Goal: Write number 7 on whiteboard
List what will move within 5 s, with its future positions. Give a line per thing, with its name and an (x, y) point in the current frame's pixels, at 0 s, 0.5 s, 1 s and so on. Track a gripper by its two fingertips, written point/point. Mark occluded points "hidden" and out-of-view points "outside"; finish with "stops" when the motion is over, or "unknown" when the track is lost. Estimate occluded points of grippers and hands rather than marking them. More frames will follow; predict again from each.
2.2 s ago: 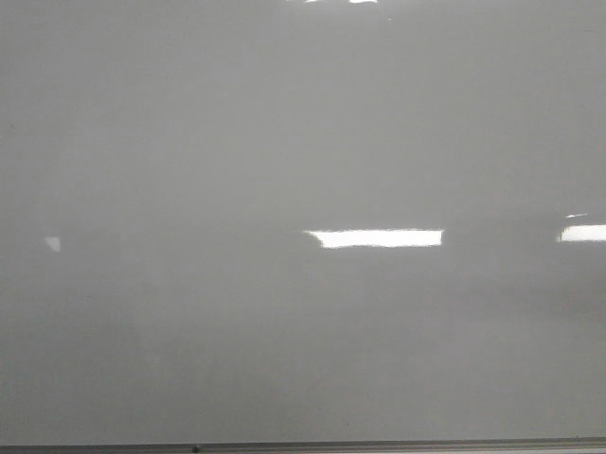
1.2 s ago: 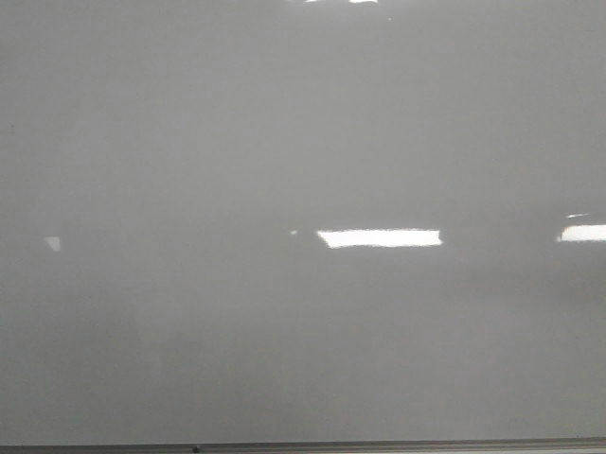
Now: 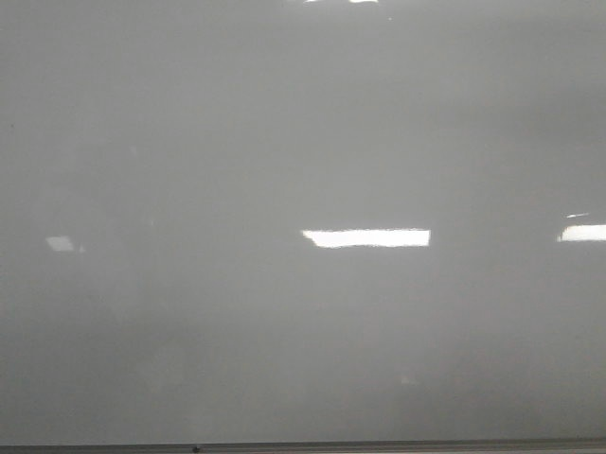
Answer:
whiteboard marker with taped red piece: hidden hidden hidden hidden hidden hidden hidden hidden hidden (223, 71) (258, 113)
left gripper: outside outside outside outside outside outside outside outside outside (170, 169)/(191, 144) (203, 216)/(229, 191)
right gripper: outside outside outside outside outside outside outside outside outside (593, 95)/(584, 54) (449, 110)/(413, 73)

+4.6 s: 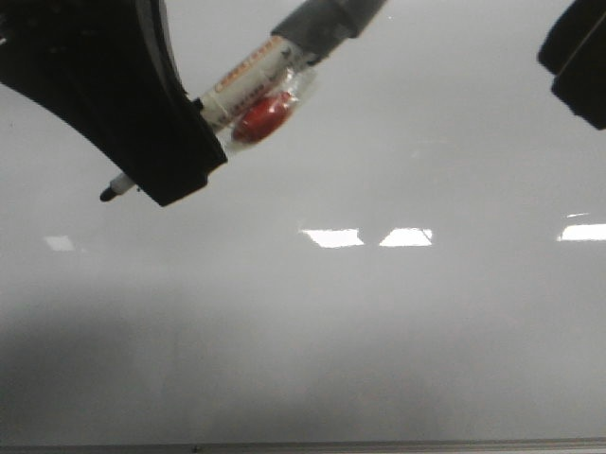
whiteboard marker with taped red piece: (239, 93) (261, 117) (262, 117) (266, 116) (417, 43) (460, 3) (408, 16) (471, 20) (455, 74) (428, 88) (417, 37)
left gripper: (185, 193)/(206, 168) (206, 220)/(233, 195) (206, 220)/(233, 195) (206, 139)/(235, 109) outside outside outside outside outside (112, 38)/(106, 34) (336, 117)/(295, 112)
right gripper: (578, 110)/(551, 68) (426, 110)/(388, 74) (382, 111)/(348, 74) (371, 112)/(338, 74) (518, 41)/(492, 27) (526, 5)/(512, 0) (441, 20)/(431, 6) (504, 23)/(491, 6) (494, 77)/(477, 57) (507, 88)/(476, 67) (576, 30)/(518, 10)

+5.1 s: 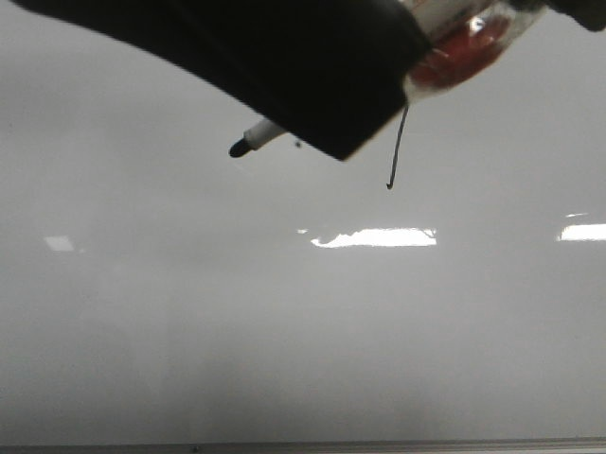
whiteboard marker with taped red piece: (415, 28) (415, 27) (401, 34) (232, 26) hidden hidden hidden hidden hidden hidden hidden
left gripper: (373, 131)/(327, 125) (384, 141)/(349, 133) (375, 153)/(351, 140) (205, 111)/(185, 101) outside outside outside outside outside outside outside
right gripper: (587, 21)/(526, 0) (587, 21)/(526, 0) (594, 13)/(527, 1) (604, 0)/(528, 3) outside outside outside outside outside outside outside

